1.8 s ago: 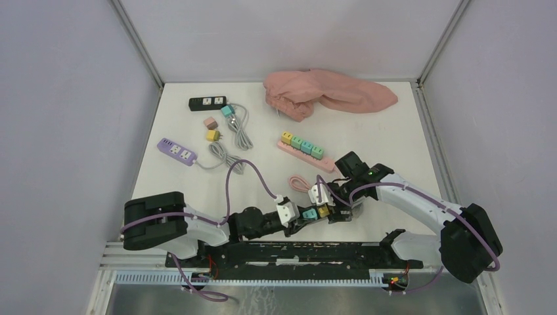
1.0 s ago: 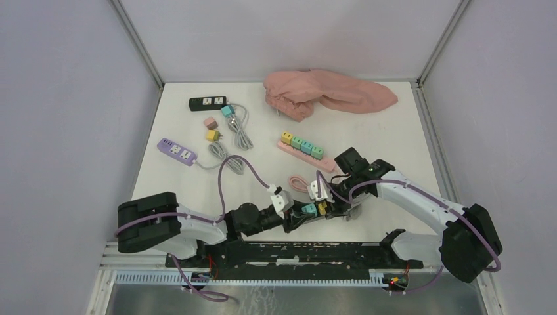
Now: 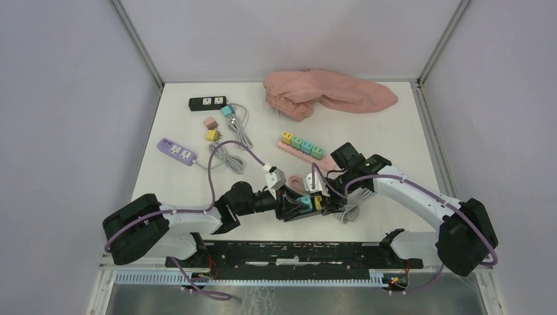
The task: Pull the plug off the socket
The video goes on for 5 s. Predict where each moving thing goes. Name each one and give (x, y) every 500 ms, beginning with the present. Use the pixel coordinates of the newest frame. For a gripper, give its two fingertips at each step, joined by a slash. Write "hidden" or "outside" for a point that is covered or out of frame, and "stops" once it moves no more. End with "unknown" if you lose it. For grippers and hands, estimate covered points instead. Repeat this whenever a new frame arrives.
teal cube plug: (304, 203) (309, 207) (300, 195) (298, 193) (273, 176) (239, 161) (227, 124) (221, 133) (221, 136) hidden (221, 136)
robot's left gripper: (307, 198)/(309, 204) (313, 204)/(315, 212) (302, 188)/(305, 194) (305, 196)/(308, 203) (274, 174)/(280, 177) (234, 157)/(239, 154) (223, 122)/(227, 117) (216, 135)/(221, 128) (213, 135)/(225, 120) (240, 147)/(251, 138) (280, 174)/(287, 186)
robot's right gripper: (322, 214)/(318, 200) (327, 218)/(322, 204) (327, 218)/(323, 204) (328, 218)/(323, 204) (329, 218)/(325, 204) (330, 217)/(326, 203) (330, 217)/(326, 203) (331, 217)/(327, 203) (331, 217)/(327, 203) (332, 215)/(328, 202) (334, 214)/(331, 200)

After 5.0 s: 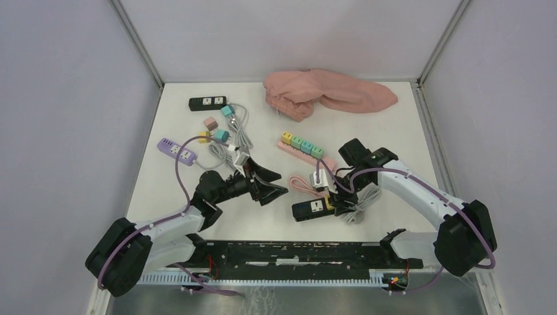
robot's left gripper: (281, 175)/(287, 188) (277, 175)/(284, 192) (289, 187)/(295, 211) (301, 195)/(306, 220) (315, 203)/(318, 221) (317, 205)/(319, 219) (313, 208)/(316, 222) stops

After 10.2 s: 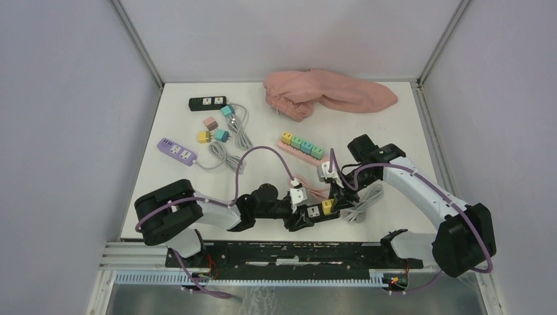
black power strip with grey cord: (317, 211) (317, 210) (317, 209) (317, 211) (320, 207) (319, 210) (317, 212) (299, 188) (261, 158) (218, 145) hidden
yellow cube plug: (329, 206) (330, 204) (330, 204) (329, 206) (333, 200) (336, 199) (337, 189) (345, 178) (354, 163) stops
robot's left gripper: (311, 210)/(314, 223) (312, 207)/(315, 220) (312, 207)/(315, 220) (311, 210)/(314, 223) (315, 203)/(318, 217) (314, 208)/(317, 221) (311, 210)/(314, 223) (292, 186)/(299, 197) (252, 153)/(264, 159) (210, 148)/(224, 145) (192, 166)/(201, 156)
robot's right gripper: (330, 210)/(328, 203) (331, 204)/(330, 197) (333, 208)/(331, 201) (329, 209)/(328, 202) (335, 203)/(334, 195) (333, 208)/(330, 201) (337, 193)/(337, 186) (347, 179)/(349, 172) (355, 168)/(359, 162) stops

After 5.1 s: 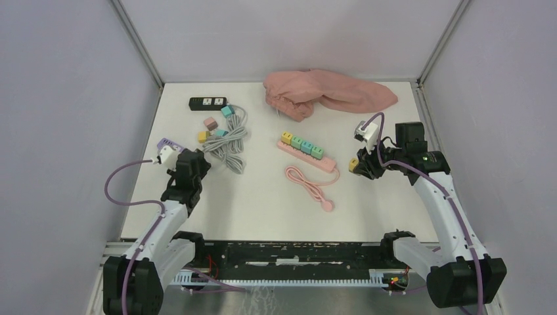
yellow cube plug: (354, 164) (352, 166) (344, 165) (315, 155) (275, 139) (259, 136) (256, 139) stops
robot's left gripper: (193, 170)/(201, 159) (191, 188)/(203, 167) (188, 167)/(198, 145) (194, 152)/(214, 141) (192, 155)/(216, 151) stops
robot's right gripper: (354, 169)/(358, 163) (353, 169)/(357, 164) (348, 173)/(351, 167) (313, 158)/(314, 151) (273, 144)/(275, 139) (257, 136)/(260, 132) (248, 139)/(259, 134) (273, 135)/(280, 122) (316, 156)/(324, 142) (320, 157)/(331, 140) (323, 161)/(333, 143)

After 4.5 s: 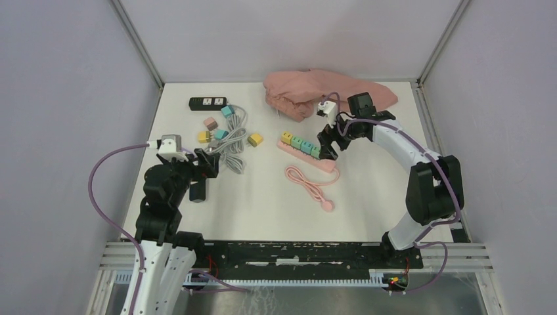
pink power strip with coloured plugs: (306, 153) (306, 153) (306, 153) (306, 153) (306, 154) (322, 160) (326, 196) (321, 209) stops
robot's left gripper: (194, 154)/(218, 153) (194, 154)/(218, 153) (195, 155)/(219, 154) (195, 154)/(219, 153) (195, 154)/(219, 153) (196, 155)/(219, 154) (203, 153)/(225, 155) (226, 154)/(241, 160) (261, 167)/(270, 177) (283, 187)/(293, 204) (287, 200)/(297, 221)
robot's right gripper: (320, 157)/(331, 140) (323, 161)/(333, 143) (318, 165)/(328, 148) (320, 168)/(326, 155) (322, 166)/(326, 157) (341, 165)/(341, 155) (349, 188)/(341, 179) (342, 198)/(333, 190) (344, 204)/(330, 191) (347, 201)/(332, 182) (337, 204)/(324, 181)

